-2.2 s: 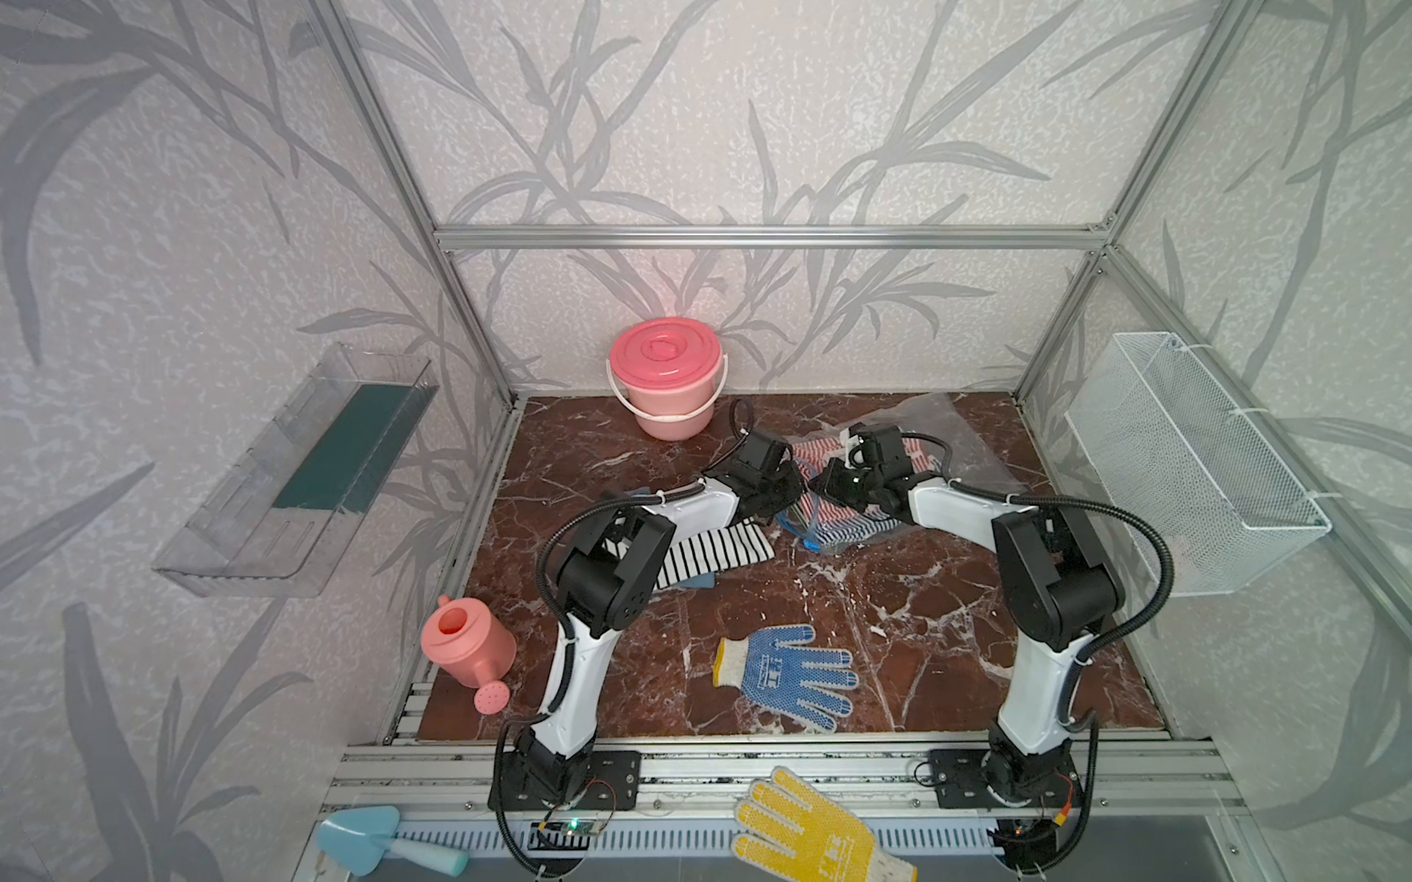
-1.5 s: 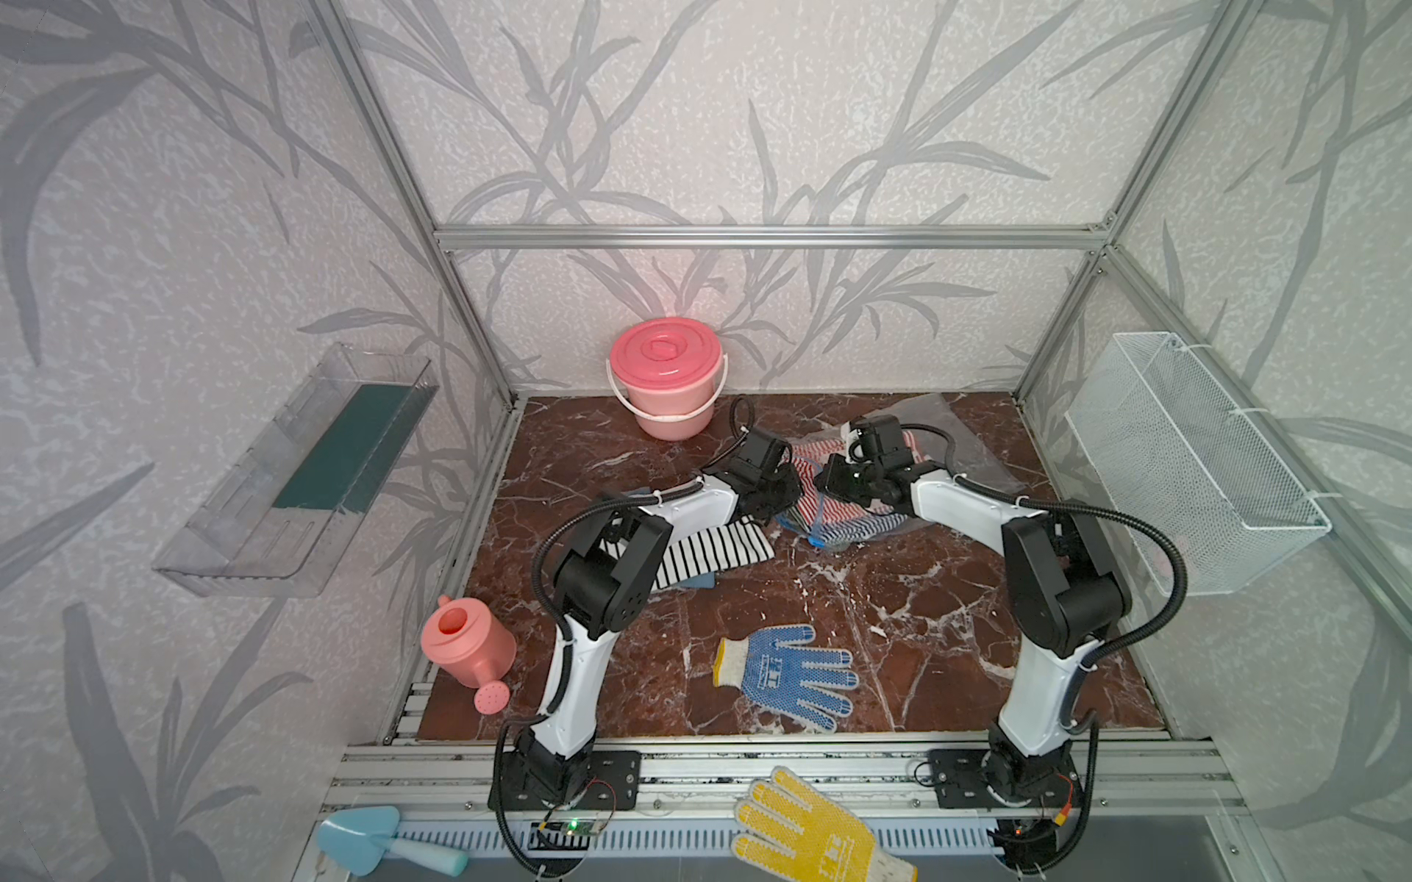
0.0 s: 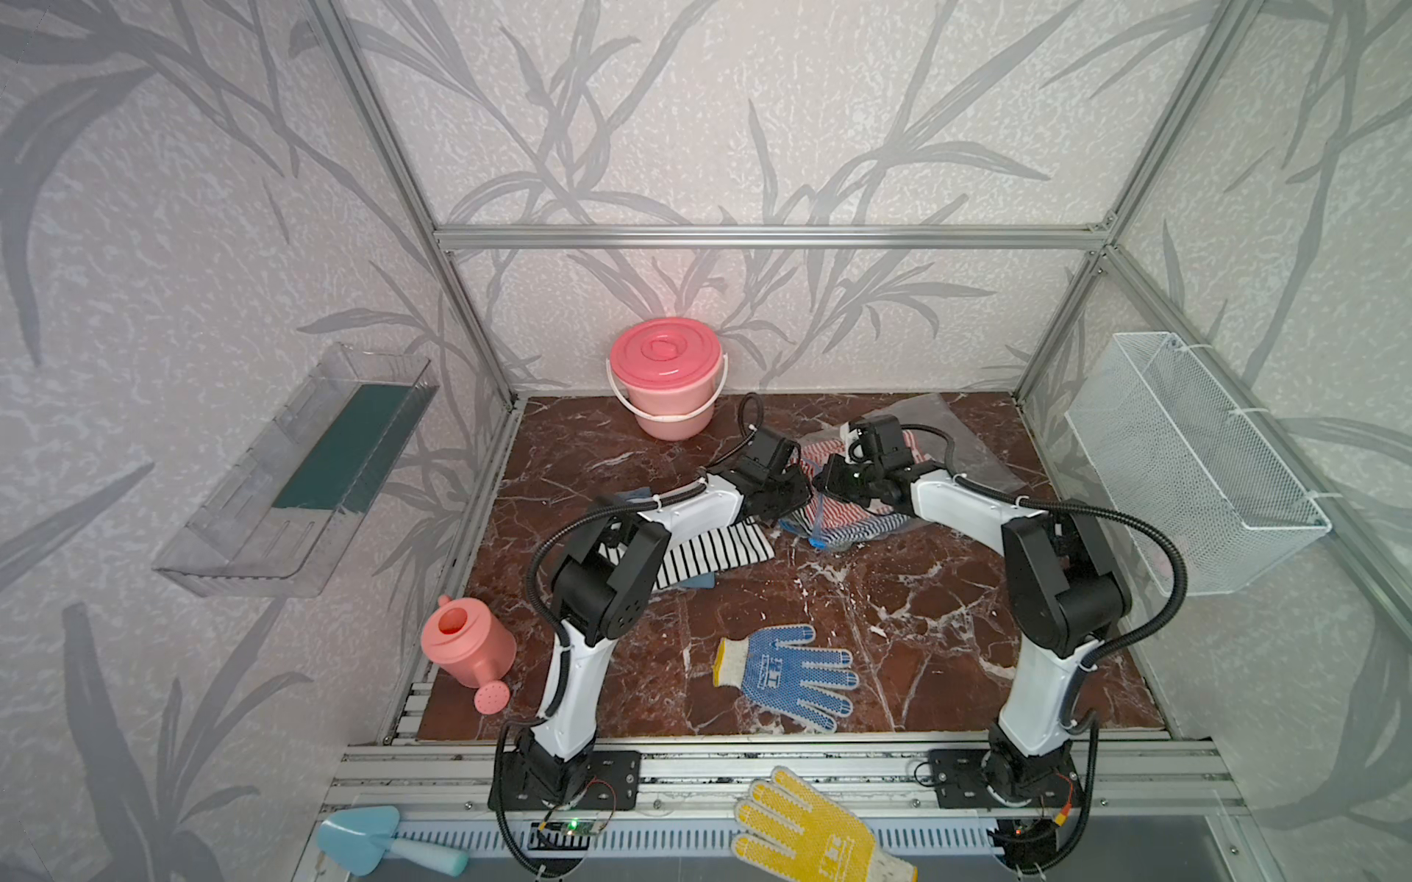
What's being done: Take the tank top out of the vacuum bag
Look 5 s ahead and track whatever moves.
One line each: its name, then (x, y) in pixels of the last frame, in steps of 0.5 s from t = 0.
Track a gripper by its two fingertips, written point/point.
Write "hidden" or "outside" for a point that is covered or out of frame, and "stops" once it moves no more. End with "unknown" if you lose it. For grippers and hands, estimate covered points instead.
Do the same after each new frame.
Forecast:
red and white striped tank top: (849, 476) (849, 476) (849, 476) (849, 476) (849, 476) (849, 476) (845, 476) (845, 480) (839, 485) (821, 492) (812, 496)
robot's left gripper: (804, 499)/(813, 494) (804, 499)/(813, 494) (797, 505)/(806, 501) (798, 504)/(807, 500) (802, 501)/(805, 500) (806, 494)/(806, 494) (800, 488)/(800, 488) (798, 488)/(798, 488) (793, 475)/(793, 475) (756, 482)/(756, 482) (718, 520)/(744, 507)

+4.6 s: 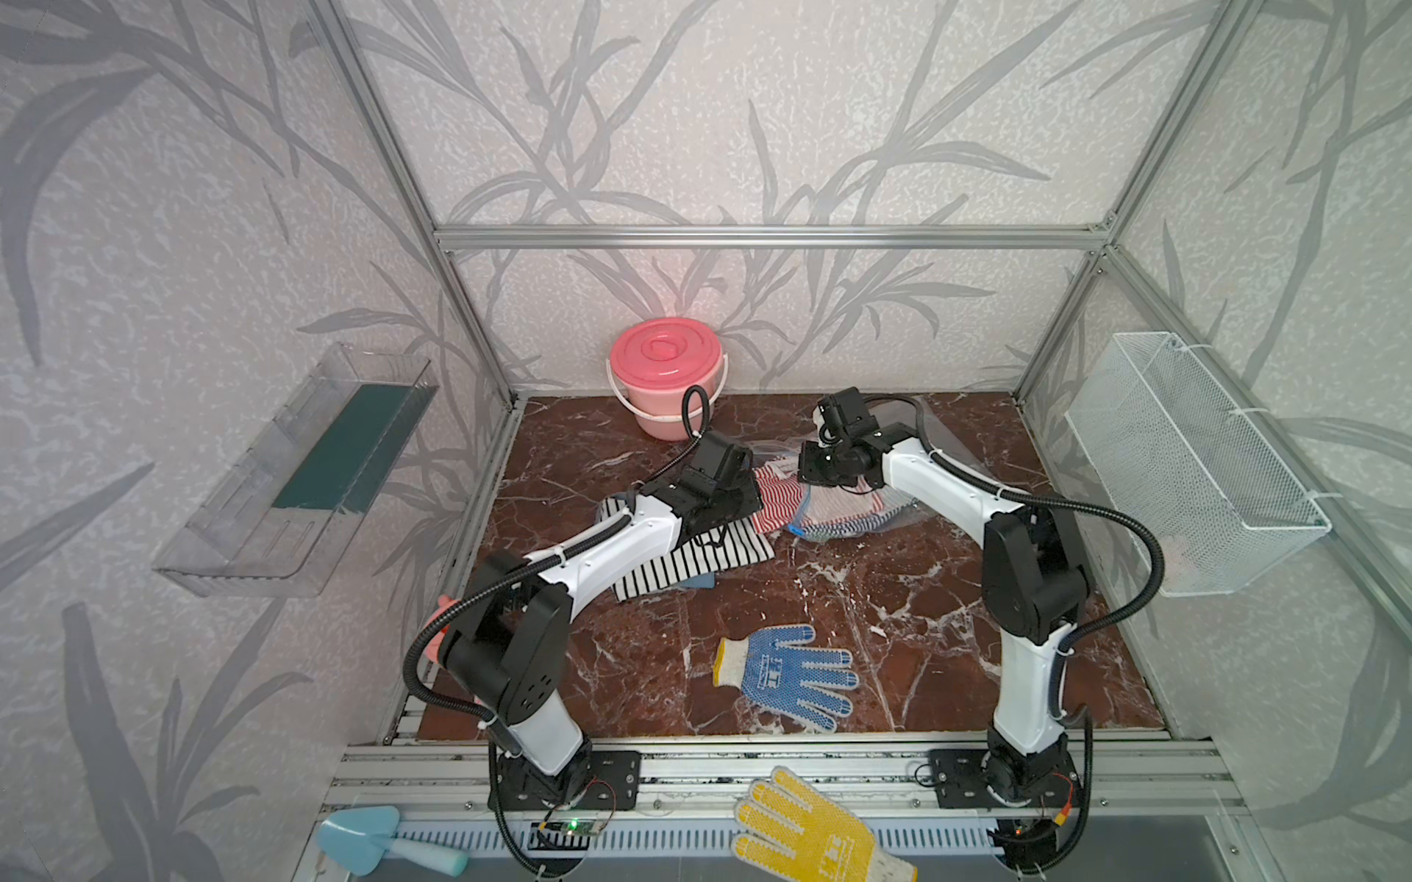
red and white striped tank top: (816, 494) (811, 496) (805, 499) (801, 501) (801, 501) (801, 499) (790, 499) (774, 501) (759, 506) (739, 511) (718, 522)
robot's left gripper: (750, 496)/(750, 496) (700, 514)/(733, 495) (698, 532)/(724, 506) (714, 523)/(732, 503) (724, 522)/(736, 509) (740, 502)/(740, 502) (725, 478)/(725, 478) (714, 482)/(714, 482) (701, 489)/(701, 489) (676, 492)/(676, 492) (643, 507)/(643, 507)

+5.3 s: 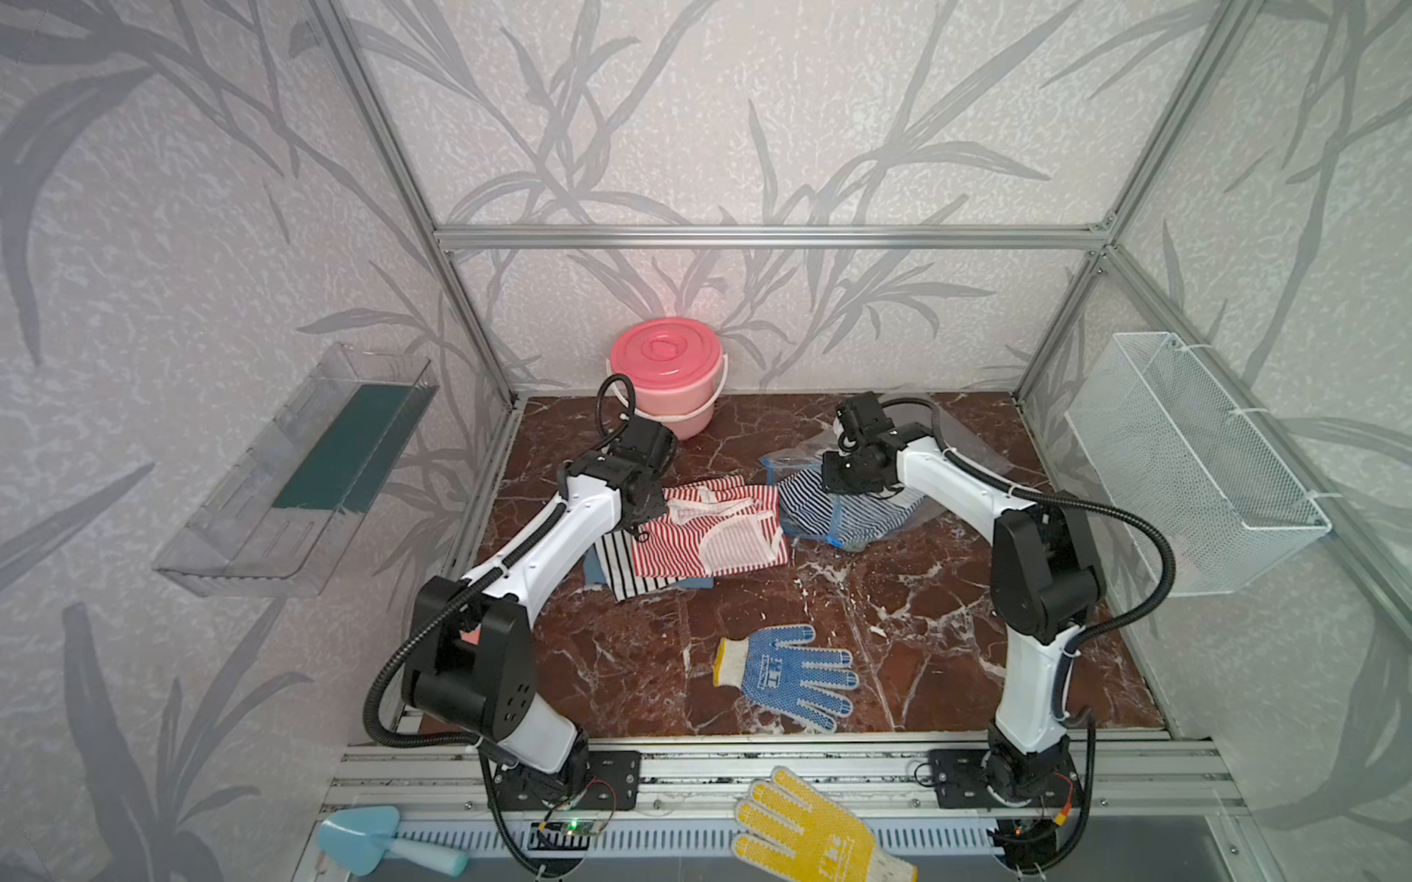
red and white striped tank top: (704, 529) (691, 534) (686, 536) (681, 539) stops
robot's left gripper: (630, 510)/(630, 510) (615, 518)/(615, 518) (606, 531)/(606, 531) (574, 519)/(599, 514) (591, 512)/(617, 500) (639, 530)/(663, 517) (651, 513)/(651, 513) (645, 491)/(645, 491) (646, 487)/(646, 487) (632, 474)/(650, 471) (628, 432)/(672, 418)
robot's right gripper: (830, 480)/(830, 480) (838, 480)/(839, 480) (837, 482)/(837, 482) (830, 486)/(831, 486) (829, 499)/(829, 499) (820, 504)/(821, 504) stops

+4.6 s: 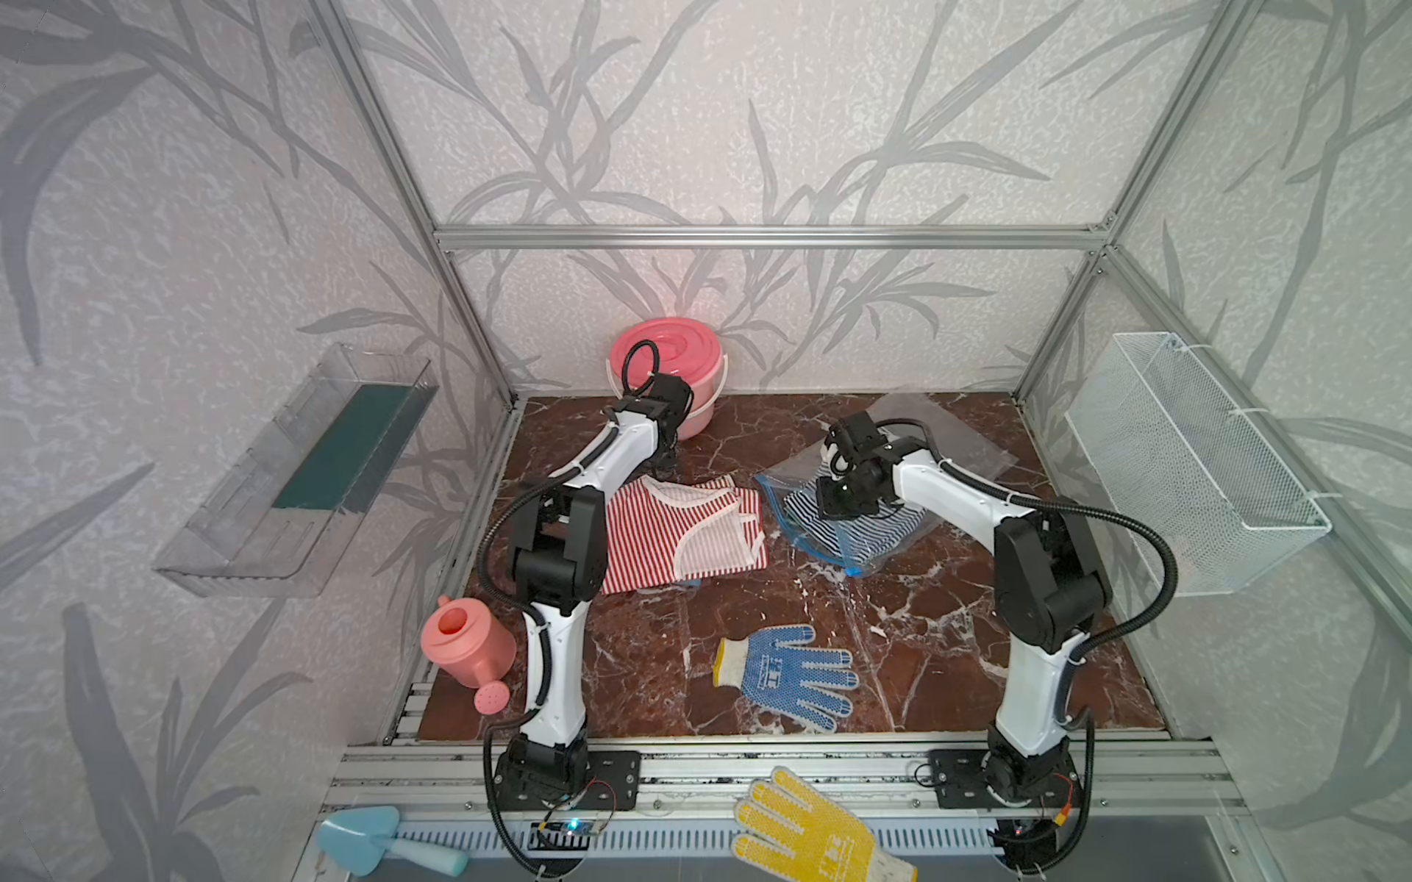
robot's left gripper: (622, 467)/(652, 462) (639, 442)/(682, 428) (671, 484)/(709, 467) (696, 502)/(729, 483) (719, 505)/(746, 487) (744, 502)/(763, 489) (756, 504)/(771, 492) (765, 503)/(777, 493) (768, 512)/(779, 502) (776, 514)/(787, 505) (779, 522)/(790, 514)
robot's right gripper: (820, 511)/(820, 511) (819, 509)/(819, 509) (810, 492)/(810, 492) (803, 488)/(803, 488) stops

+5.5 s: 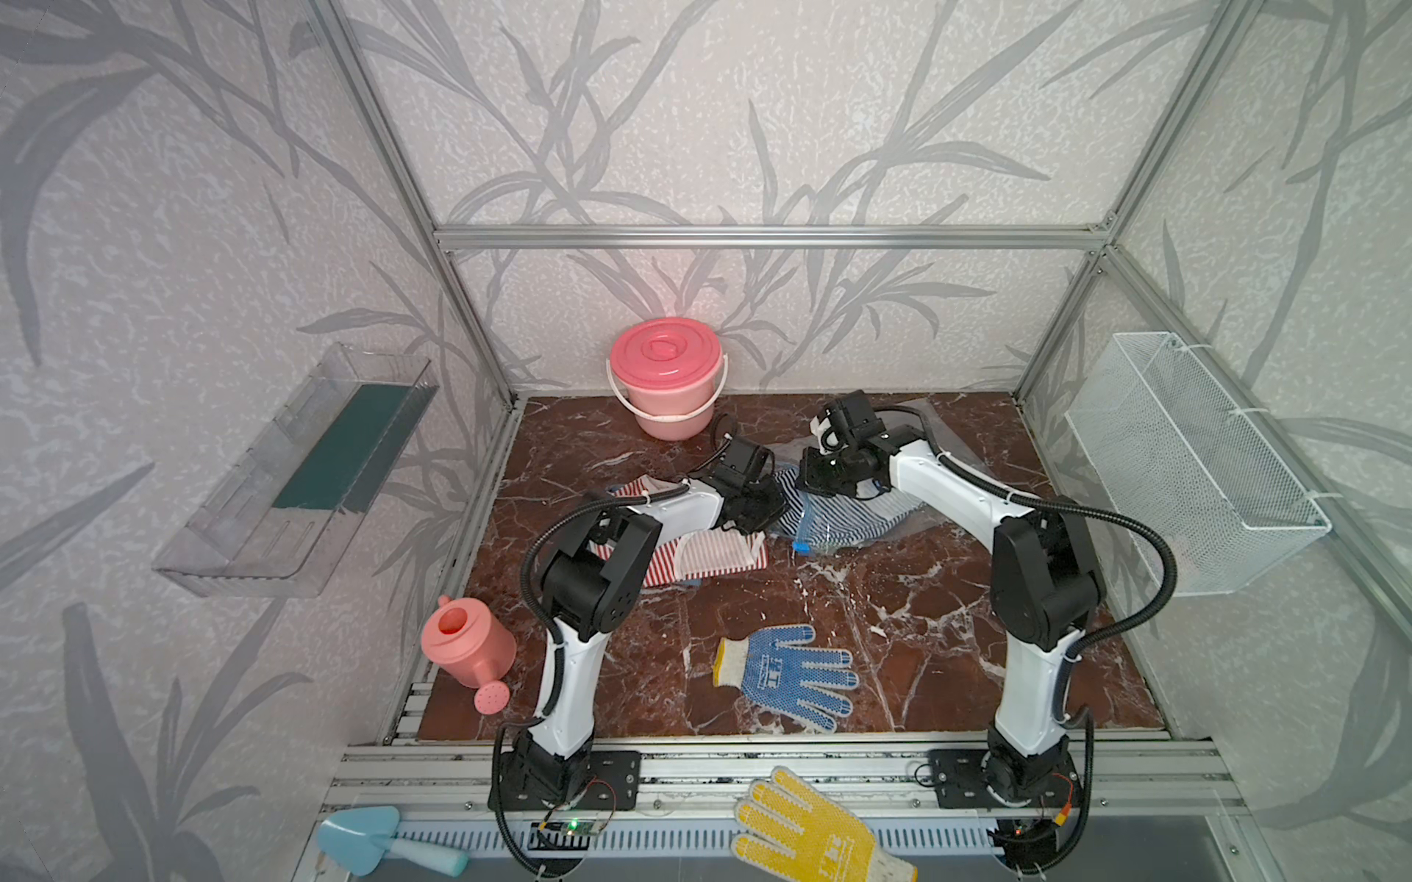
robot's left gripper: (781, 515)/(790, 508) (785, 510)/(795, 501) (791, 511)/(793, 509) (796, 493)/(796, 493) (793, 482)/(793, 482) (789, 484)/(789, 484) (778, 482)/(778, 482) (771, 480)/(771, 480) (766, 480)/(766, 480) (767, 478)/(767, 478) (780, 479)/(780, 479)

